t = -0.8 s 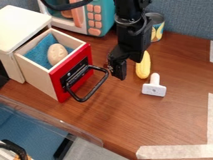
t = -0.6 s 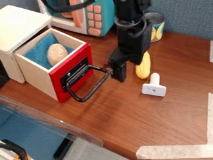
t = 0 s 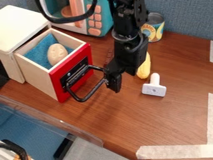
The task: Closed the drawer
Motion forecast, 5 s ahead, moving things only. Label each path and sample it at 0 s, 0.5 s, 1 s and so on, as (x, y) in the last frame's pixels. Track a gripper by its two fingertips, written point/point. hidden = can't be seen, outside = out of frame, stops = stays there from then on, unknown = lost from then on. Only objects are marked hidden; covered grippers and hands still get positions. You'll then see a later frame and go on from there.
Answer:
red-fronted wooden drawer: (57, 65) (57, 65) (57, 65) (55, 64) (49, 60) (41, 55) (30, 50) (24, 47) (22, 46) stops
black robot gripper: (117, 92)/(133, 74) (109, 98)/(125, 82) (102, 105)/(118, 89) (97, 107)/(112, 92) (92, 98)/(105, 84) (84, 89)/(97, 75) (72, 86)/(83, 73) (65, 86)/(75, 72) (71, 92)/(82, 78) (81, 99)/(92, 82) (68, 92)/(74, 71)

